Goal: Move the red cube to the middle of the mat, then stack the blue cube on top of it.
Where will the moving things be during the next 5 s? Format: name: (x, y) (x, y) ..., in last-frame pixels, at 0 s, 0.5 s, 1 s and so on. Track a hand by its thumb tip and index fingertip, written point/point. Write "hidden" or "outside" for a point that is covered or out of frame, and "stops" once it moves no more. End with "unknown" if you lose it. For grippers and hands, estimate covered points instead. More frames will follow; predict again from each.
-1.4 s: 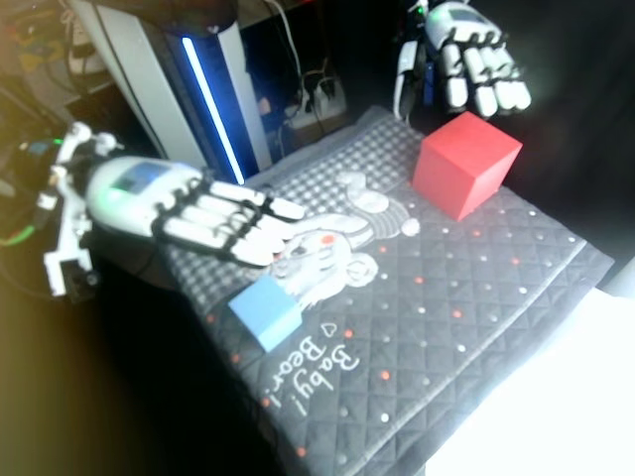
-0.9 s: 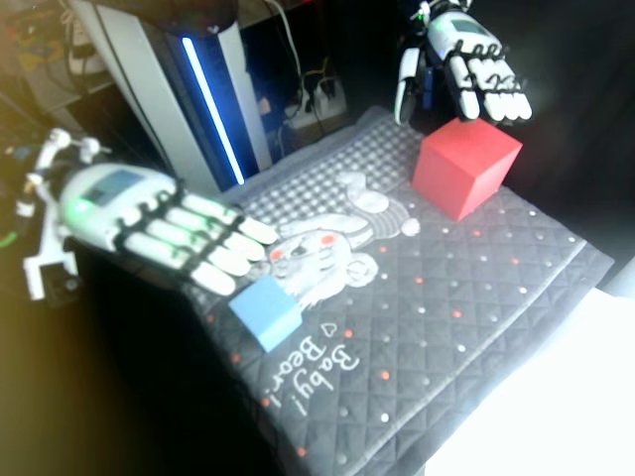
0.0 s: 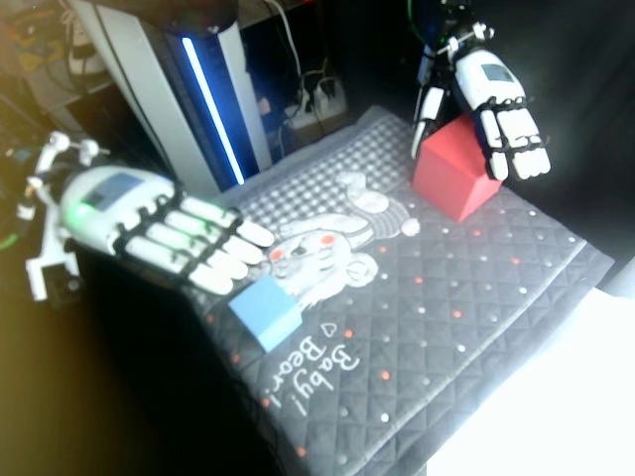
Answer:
red cube: (464, 165) (460, 161) (451, 148) (400, 197) (384, 217) stops
blue cube: (266, 312) (266, 312) (266, 312) (266, 312) (266, 312) (266, 312) (262, 306) (276, 283) (323, 220) (369, 171) hidden
left robot hand: (200, 237)/(273, 240) (199, 239)/(271, 244) (201, 239)/(277, 241) (201, 241)/(273, 246) (202, 242)/(274, 246) (219, 264)/(298, 282) (231, 278)/(296, 299) (251, 266)/(304, 273) (297, 206)/(359, 187) (340, 162)/(411, 137) (349, 167)/(428, 152)
right robot hand: (414, 157)/(501, 178) (412, 159)/(481, 185) (396, 139)/(469, 147) (350, 174)/(406, 219) (333, 159)/(410, 217) (377, 110)/(484, 119) (401, 96)/(515, 78) (412, 93)/(527, 65) (422, 93)/(537, 62) (429, 93)/(542, 62) (431, 94)/(541, 64)

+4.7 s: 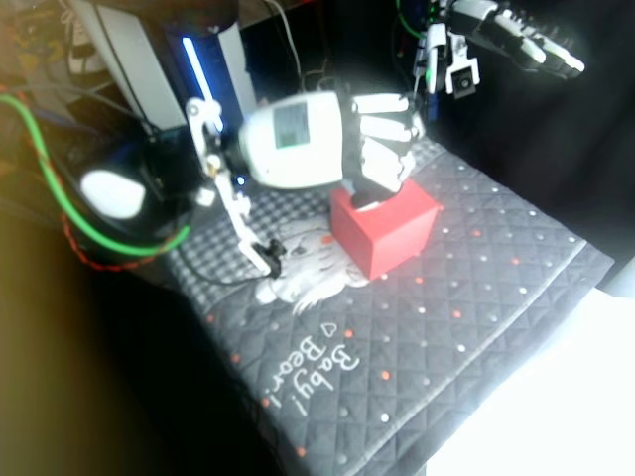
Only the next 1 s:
blue cube: (381, 166) hidden (386, 182)
left robot hand: (351, 159)/(420, 136) (347, 173)/(434, 163) (335, 161)/(429, 127)

